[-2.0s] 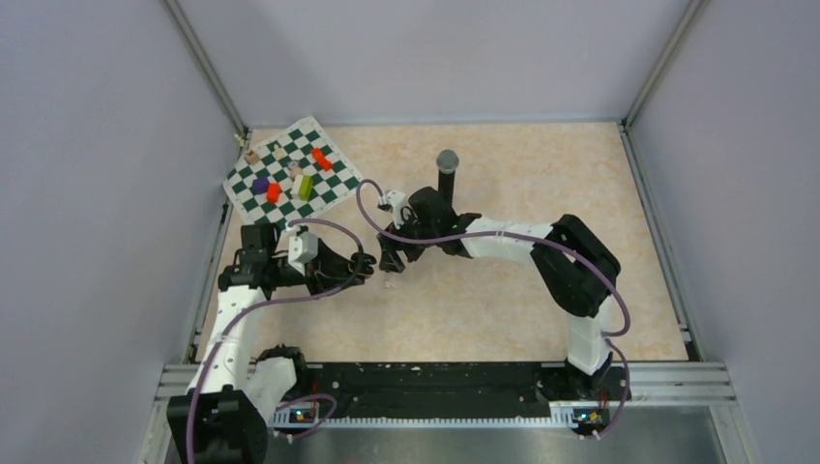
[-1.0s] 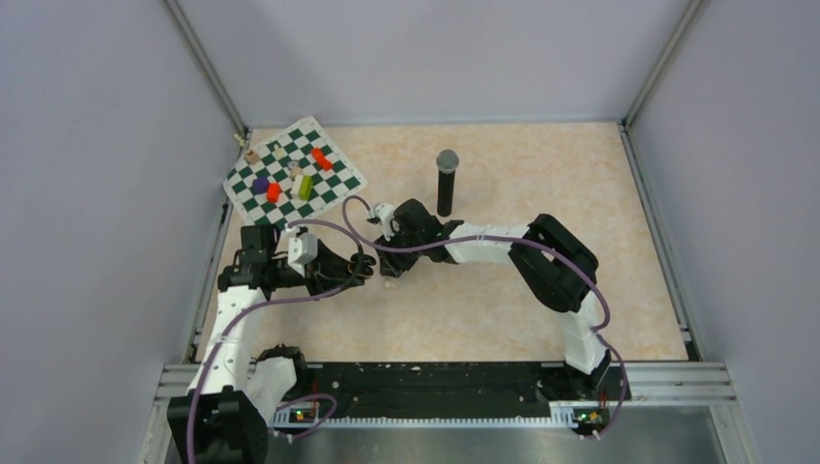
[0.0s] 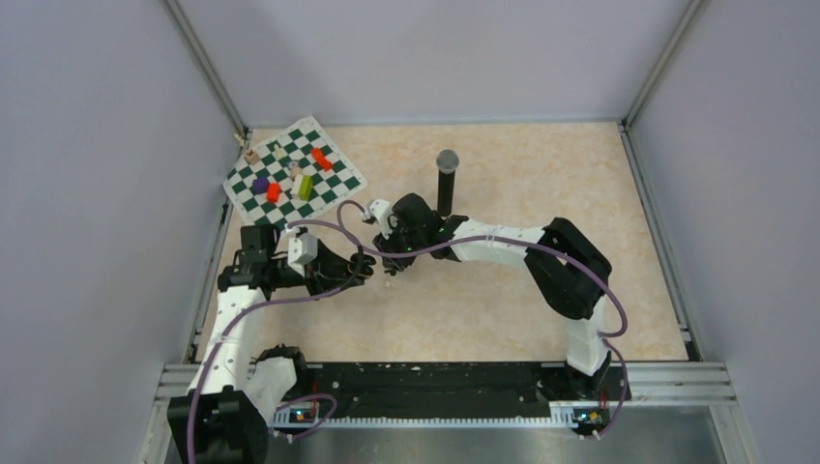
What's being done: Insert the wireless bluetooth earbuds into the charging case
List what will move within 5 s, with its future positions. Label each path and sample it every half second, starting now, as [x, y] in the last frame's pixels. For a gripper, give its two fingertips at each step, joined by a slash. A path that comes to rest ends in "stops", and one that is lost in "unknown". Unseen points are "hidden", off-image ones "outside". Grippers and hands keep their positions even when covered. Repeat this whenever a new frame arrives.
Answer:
robot's right gripper: [385, 264]/[389, 257] [392, 273]/[399, 261] [390, 278]/[398, 266] [390, 275]/[395, 267] [391, 271]/[394, 267] [410, 230]/[413, 226] [495, 262]/[497, 256] [510, 277]/[510, 270] [512, 265]/[517, 241] [510, 257]/[520, 240] [511, 261]/[519, 254]

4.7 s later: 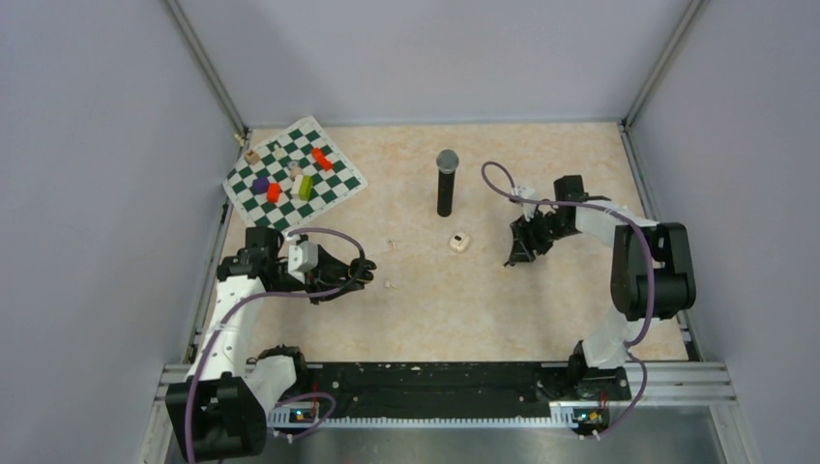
black charging case: [364, 269] [364, 269] [364, 269] [364, 269] [364, 269] [364, 269] [364, 268] [365, 266] [373, 262] [388, 246] [401, 215]
robot's left gripper: [363, 274]/[364, 284] [363, 274]/[364, 284] [363, 274]/[364, 284] [363, 274]/[364, 284] [363, 274]/[364, 284] [363, 274]/[364, 284] [363, 274]/[364, 284] [364, 270]/[364, 279] [372, 267]/[371, 277] [387, 249]/[388, 259] [401, 222]/[404, 230]
robot's right gripper: [511, 260]/[520, 251] [508, 261]/[515, 256] [508, 261]/[514, 257] [509, 262]/[514, 258] [507, 263]/[512, 259] [509, 263]/[511, 261] [512, 256]/[514, 254] [484, 205]/[486, 201] [462, 197]/[463, 192] [462, 197]/[463, 193] [442, 199]/[444, 195]

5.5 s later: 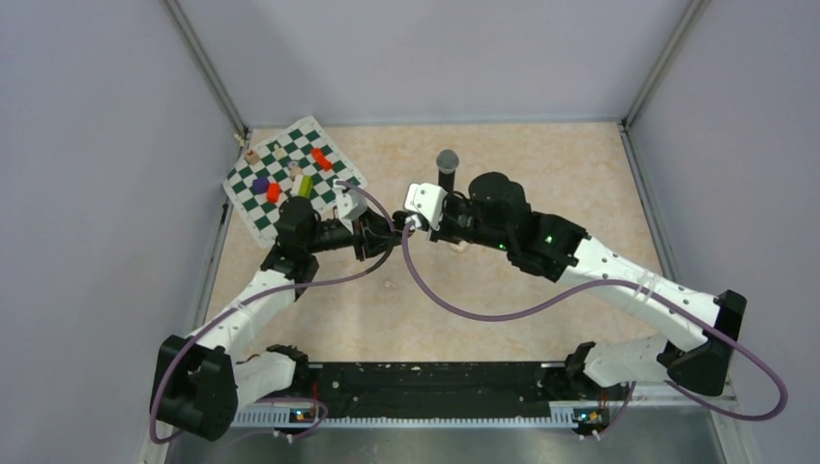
black charging case: [401, 222] [394, 228] hidden hidden hidden hidden hidden hidden hidden [401, 263] [400, 267]
robot's left gripper: [404, 230]/[407, 238] [404, 230]/[407, 239] [404, 231]/[406, 240] [404, 234]/[406, 242] [404, 236]/[406, 244] [404, 238]/[407, 245] [403, 234]/[405, 242] [403, 232]/[405, 240] [403, 233]/[404, 241] [403, 256]/[401, 266] [400, 273]/[397, 283]
robot's right gripper: [418, 215]/[419, 210] [405, 219]/[407, 215] [403, 222]/[404, 217] [400, 223]/[401, 218] [399, 226]/[401, 222] [399, 228]/[400, 223] [395, 225]/[397, 219] [391, 233]/[393, 222] [395, 234]/[404, 198] [443, 222]/[466, 180] [428, 236]/[449, 194]

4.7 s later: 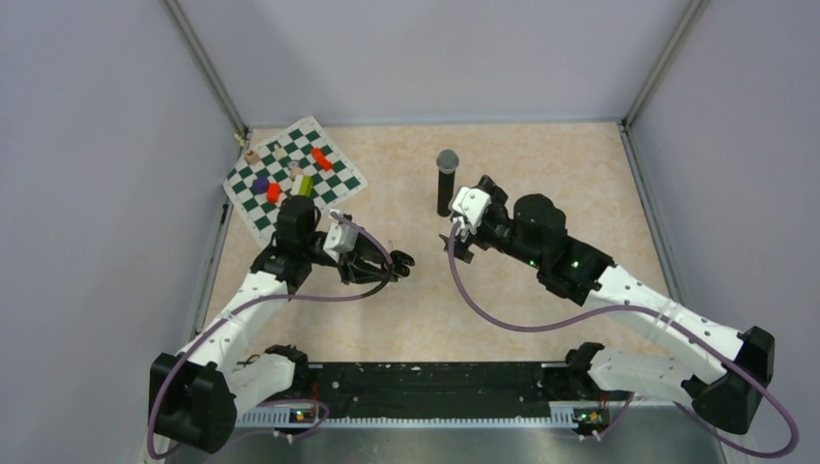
black charging case: [401, 263] [400, 270] [400, 272] [400, 274] [398, 278] [399, 278] [404, 273] [427, 265] [478, 261] [510, 255] [515, 253]
robot's left gripper: [401, 267]/[399, 277] [400, 274]/[397, 285] [400, 276]/[397, 286] [400, 276]/[397, 287] [400, 276]/[397, 287] [400, 277]/[397, 287] [402, 273]/[400, 283] [421, 266]/[421, 275] [477, 250]/[479, 257] [505, 256]/[509, 261] [507, 255]/[513, 262]
robot's right gripper: [441, 232]/[463, 190] [422, 245]/[439, 204] [417, 263]/[429, 220] [410, 264]/[423, 221] [408, 272]/[418, 229] [411, 266]/[423, 223] [444, 203]/[478, 169] [492, 176]/[534, 147] [580, 169]/[633, 161] [603, 165]/[659, 168] [601, 167]/[657, 169]

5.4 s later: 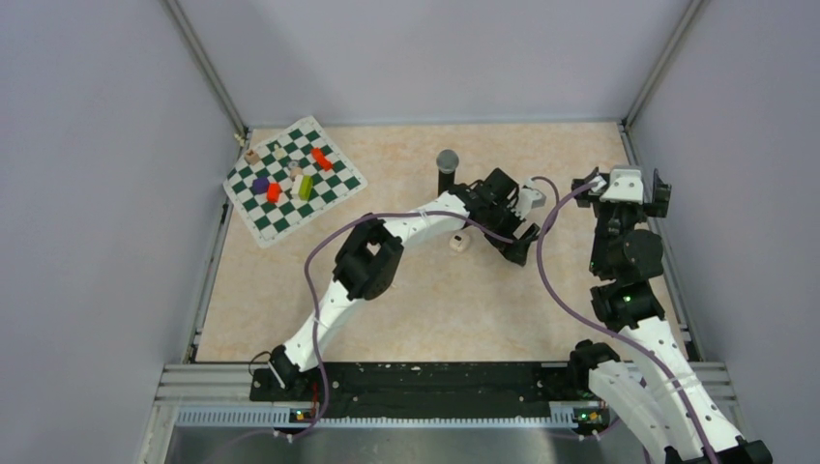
white charging case: [459, 241] [459, 241] hidden [459, 241] [459, 241] hidden hidden hidden [450, 218] [448, 233] [445, 239]
robot's left gripper: [504, 244]/[523, 263] [500, 244]/[518, 265] [476, 227]/[480, 263] [366, 182]/[393, 213] [343, 185]/[375, 210] [358, 196]/[384, 225] [364, 199]/[388, 229] [366, 199]/[389, 229] [368, 199]/[393, 220] [411, 209]/[425, 233] [429, 230]/[438, 251]
robot's right gripper: [601, 167]/[656, 169] [597, 167]/[652, 170] [553, 160]/[602, 147] [486, 211]/[513, 184] [461, 239]/[482, 212] [454, 256]/[474, 230] [454, 258]/[471, 233] [454, 254]/[463, 240] [452, 229]/[460, 209] [451, 247]/[456, 227] [446, 249]/[451, 229]

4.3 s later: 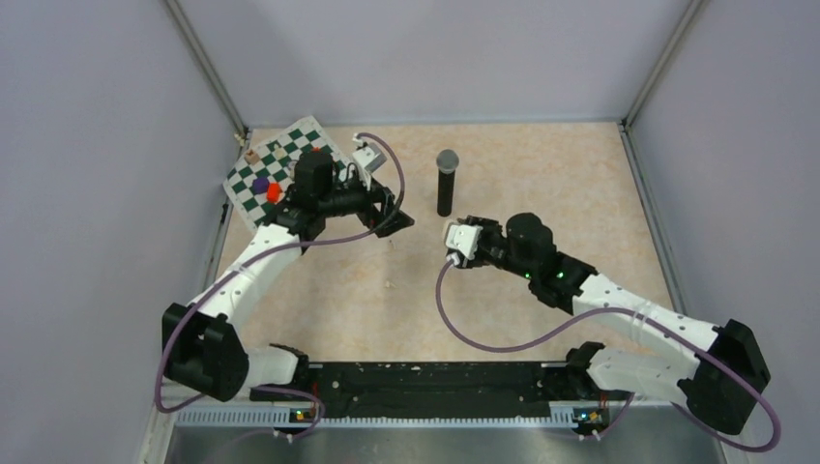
white charging case: [450, 231] [446, 237] [442, 243] [440, 244] [433, 244] [421, 242] [409, 239] [409, 239] [411, 242] [411, 246] [412, 251]
robot's left gripper: [395, 199]/[414, 221] [424, 227]/[435, 248] [435, 235]/[441, 256] [440, 249]/[441, 254] [439, 250]/[440, 256] [420, 241]/[421, 249] [414, 240]/[415, 248] [415, 241]/[415, 250] [415, 242]/[415, 250] [419, 249]/[418, 258] [419, 243]/[418, 267]
robot's right gripper: [451, 241]/[457, 221] [448, 245]/[453, 225] [443, 252]/[447, 232] [440, 254]/[444, 234] [437, 261]/[446, 218] [433, 242]/[441, 198] [425, 253]/[433, 220] [422, 248]/[429, 220] [419, 257]/[420, 238] [419, 254]/[419, 244] [420, 254]/[420, 249]

